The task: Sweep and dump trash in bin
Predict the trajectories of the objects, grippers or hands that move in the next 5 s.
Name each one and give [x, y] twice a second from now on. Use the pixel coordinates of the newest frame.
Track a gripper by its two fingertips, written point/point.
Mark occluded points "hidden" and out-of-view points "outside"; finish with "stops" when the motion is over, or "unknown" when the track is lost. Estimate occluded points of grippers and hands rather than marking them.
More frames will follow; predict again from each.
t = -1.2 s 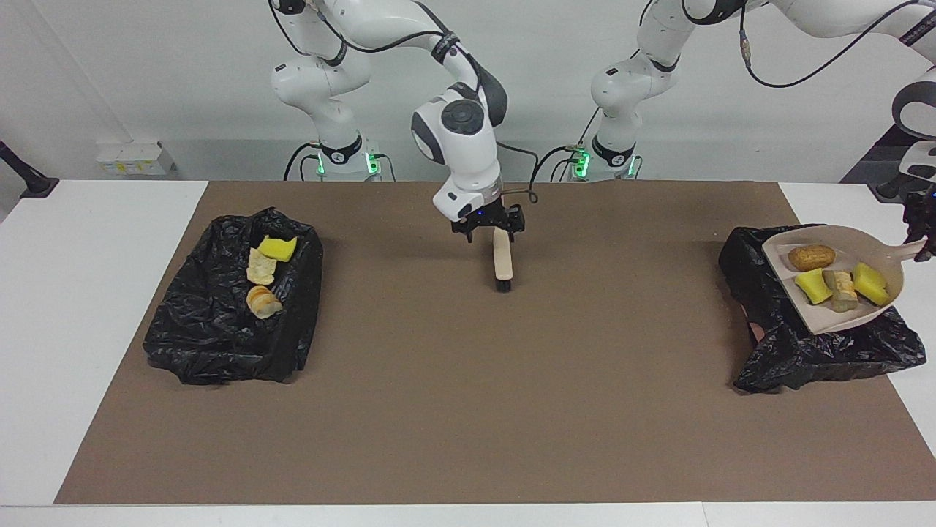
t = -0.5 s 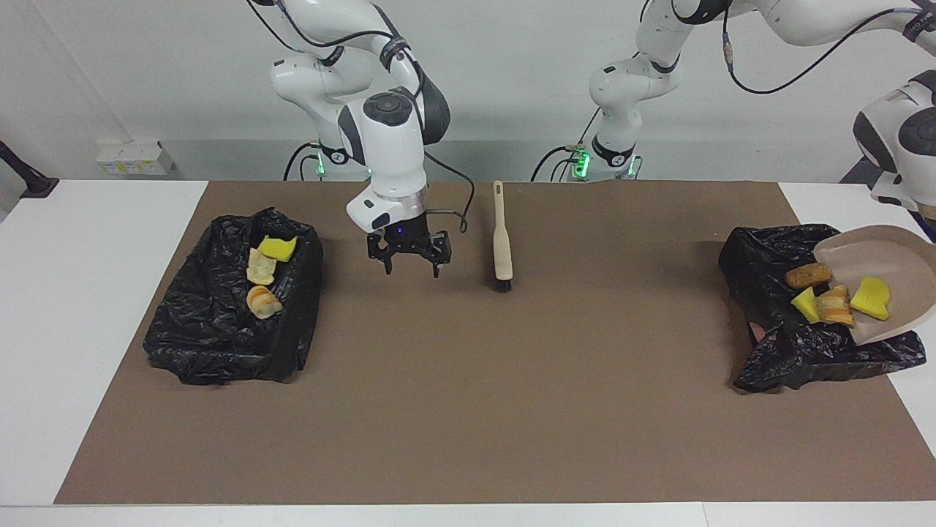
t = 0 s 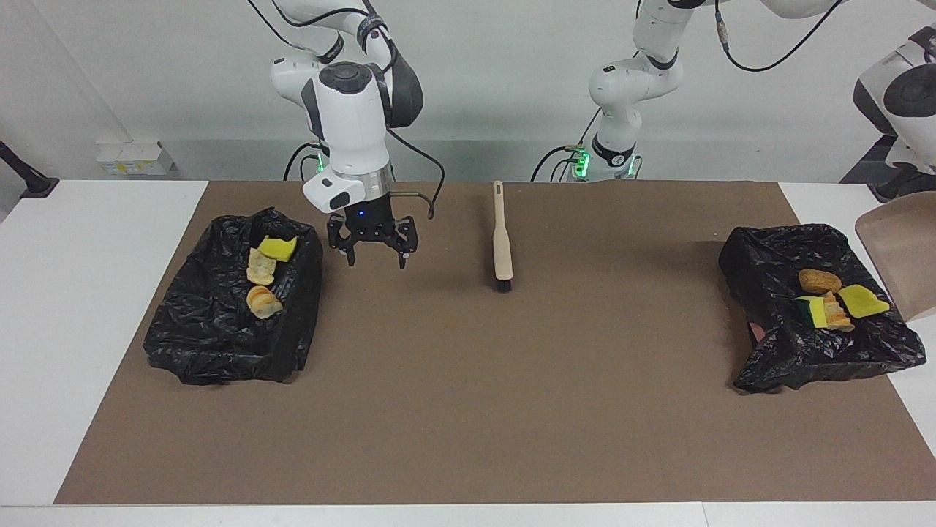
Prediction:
beige dustpan: [910, 253] [849, 273] [752, 304] [657, 315] [562, 341] [514, 365] [506, 373] stops
robot's left gripper: outside [908, 219]/[924, 230] [779, 243]/[797, 249] [659, 253]/[676, 256] [566, 275]/[582, 278] [504, 311]/[518, 312] [502, 321]/[538, 322] [563, 313]/[608, 312] [655, 284]/[703, 289] [722, 259]/[771, 267] [732, 214]/[784, 219]
robot's right gripper: [355, 264]/[401, 266] [320, 262]/[369, 265] [265, 206]/[314, 215] [204, 200]/[253, 203] [219, 211]/[270, 213] [211, 208]/[261, 212] [210, 210]/[261, 212] [209, 190]/[261, 191] stops

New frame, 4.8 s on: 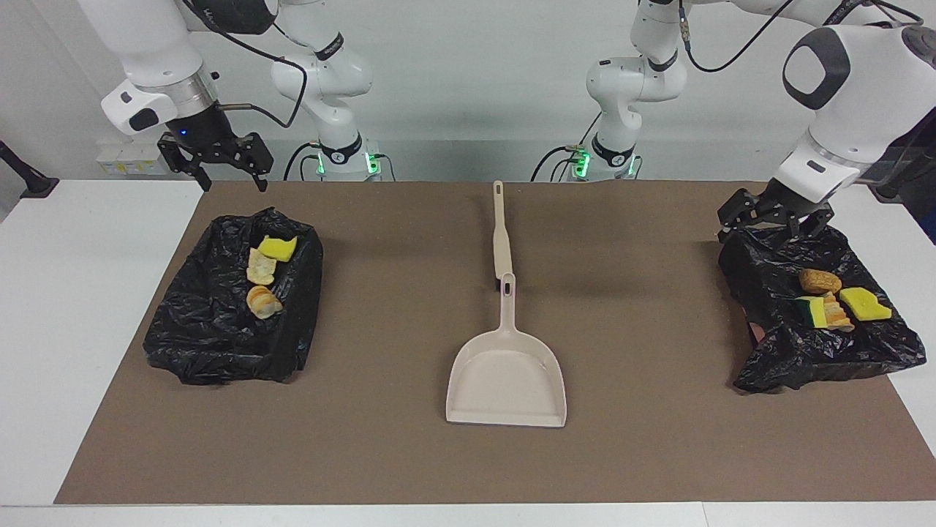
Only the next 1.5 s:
robot's left gripper: [725, 238]/[775, 244] [729, 199]/[782, 203] [725, 197]/[777, 202] [730, 191]/[783, 196]

